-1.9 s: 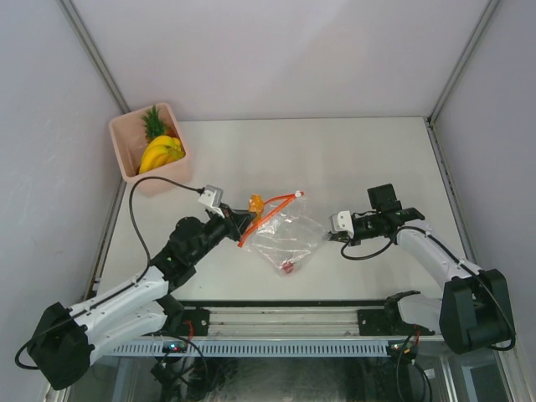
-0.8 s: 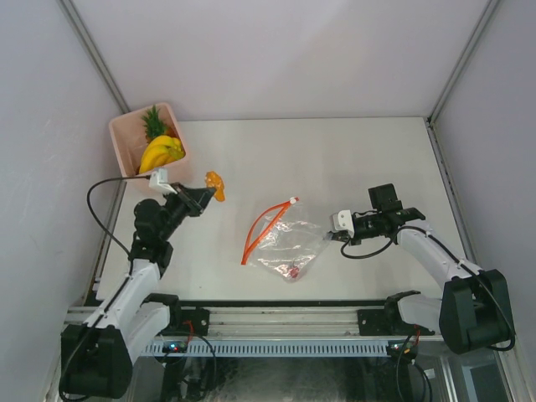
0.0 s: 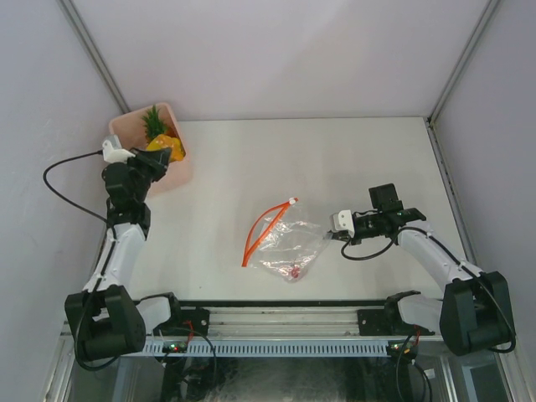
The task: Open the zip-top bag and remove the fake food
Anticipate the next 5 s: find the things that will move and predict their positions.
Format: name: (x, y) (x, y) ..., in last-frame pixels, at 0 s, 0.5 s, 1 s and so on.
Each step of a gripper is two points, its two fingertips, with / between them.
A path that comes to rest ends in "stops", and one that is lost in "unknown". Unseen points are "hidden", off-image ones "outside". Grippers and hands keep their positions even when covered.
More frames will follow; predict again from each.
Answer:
clear zip-top bag with orange zipper: (286, 240) (286, 240) (286, 240) (286, 240) (286, 240) (286, 240) (286, 240) (292, 246) (299, 252) (302, 253) (305, 254)
orange fake food piece: (164, 147) (148, 149) (143, 162) (140, 166) stops
small red fake strawberry: (295, 272) (295, 272) (295, 272) (295, 272) (295, 272) (296, 271) (296, 271) (300, 270) (304, 270) (305, 268) (307, 266)
robot's left gripper: (168, 150)/(168, 150) (151, 147)/(151, 147) (141, 147)/(141, 147) (126, 160)/(144, 143) (141, 140)/(160, 127) (220, 174)/(226, 174) (254, 217)/(255, 217) (274, 242)/(274, 242) (291, 261)/(292, 264) (301, 254)/(302, 260) (311, 249)/(312, 259)

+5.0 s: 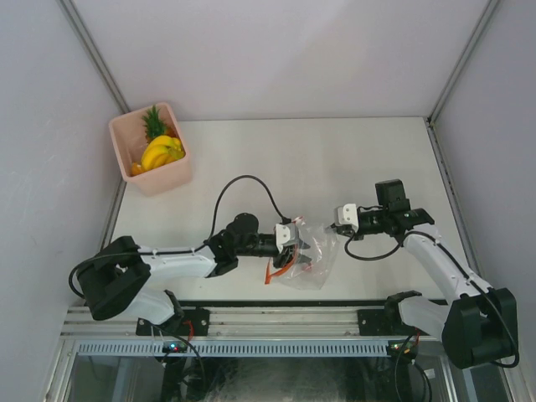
clear zip-top bag with orange zipper: (305, 254) (309, 250) (313, 247) (312, 246) (311, 247) (307, 248) (304, 242) (308, 246) (312, 247) (316, 242) (317, 236)
small red fake strawberry: (307, 266) (316, 258) (326, 249) (326, 249) (325, 252) (325, 262) (321, 256) (326, 253) (332, 250) (336, 245) (334, 243)
robot's left gripper: (310, 249)/(311, 259) (321, 251)/(321, 260) (313, 248)/(315, 256) (310, 246)/(311, 249) (307, 250)/(308, 255) (306, 241)/(309, 248) (320, 245)/(322, 249) (322, 247)/(327, 253) (324, 248)/(332, 254) (328, 243)/(335, 247) (325, 239)/(333, 242)
robot's right gripper: (324, 231)/(324, 230) (324, 224)/(324, 223) (324, 225)/(324, 224) (331, 234)/(331, 214) (330, 252)/(326, 233) (324, 242)/(323, 241) (320, 236)/(320, 236) (319, 237)/(319, 236) (321, 238)/(321, 237) (327, 234)/(327, 228) (335, 230)/(335, 229)

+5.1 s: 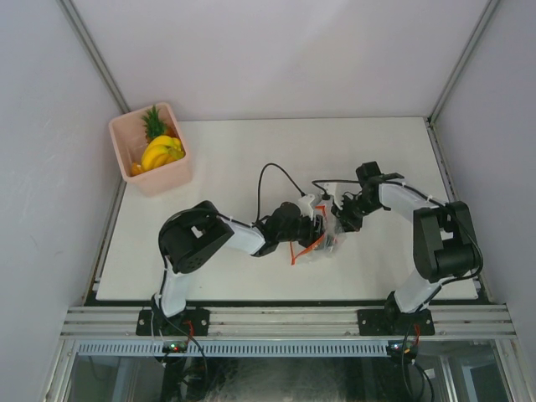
clear zip-top bag with orange zipper: (317, 234) (315, 231) (315, 231) (308, 228) (296, 229) (296, 221) (298, 217) (301, 213) (305, 208) stops
small red fake strawberry: (333, 243) (329, 242) (327, 244) (319, 243) (309, 243) (309, 232) (308, 228) (297, 220) (279, 210) (251, 197) (197, 156)
robot's left gripper: (325, 239)/(333, 242) (323, 237)/(332, 240) (326, 237)/(332, 239) (317, 238)/(321, 239) (304, 235)/(307, 236) (305, 227)/(308, 228) (306, 226)/(309, 227) (292, 218)/(296, 219) (277, 209)/(280, 209) (247, 195)/(252, 196) (190, 153)/(193, 150)
robot's right gripper: (335, 232)/(335, 232) (332, 233)/(332, 232) (331, 237)/(331, 236) (334, 235)/(334, 235) (340, 223)/(343, 213) (330, 234)/(333, 207) (320, 222)/(321, 218) (327, 213)/(327, 212) (332, 209)/(333, 208) stops

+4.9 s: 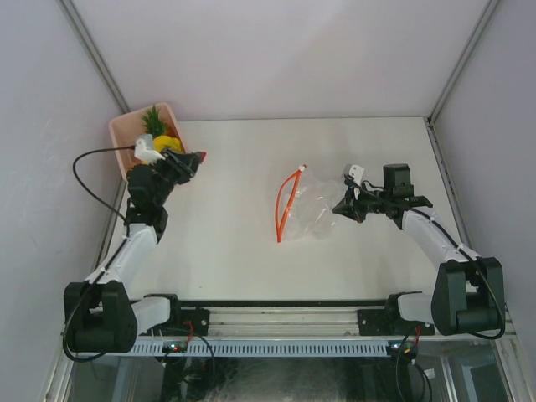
clear zip-top bag with orange zipper: (307, 206) (307, 206) (307, 206) (307, 206) (307, 206) (308, 206) (313, 206) (326, 202) stops
small red fake strawberry: (201, 157) (164, 150) (155, 150) hidden hidden hidden hidden hidden hidden hidden hidden
robot's left gripper: (196, 156)/(200, 154) (156, 149)/(159, 145) (147, 155)/(151, 150) (132, 169)/(149, 149) (131, 154)/(149, 135) (187, 154)/(206, 150) (208, 172)/(229, 177) (205, 191)/(223, 193) (193, 186)/(214, 186) (159, 146)/(187, 156) (152, 135)/(181, 150)
robot's right gripper: (333, 210)/(333, 209) (333, 210)/(333, 209) (333, 210)/(333, 209) (333, 210)/(333, 209) (333, 210)/(333, 209) (334, 210)/(335, 210) (338, 207)/(339, 206) (347, 189)/(364, 176) (373, 159)/(401, 136) (398, 127)/(438, 96) (405, 121)/(449, 92)

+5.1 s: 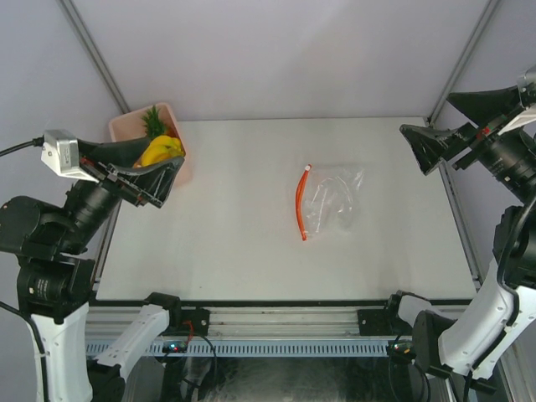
robot's left gripper: (152, 136)/(181, 151) (146, 143)/(177, 160) (147, 144)/(178, 160) (149, 145)/(180, 161) stops
robot's right gripper: (406, 120)/(452, 92) (407, 114)/(448, 89) (406, 118)/(447, 93) (406, 121)/(448, 97) (405, 123)/(447, 99) stops

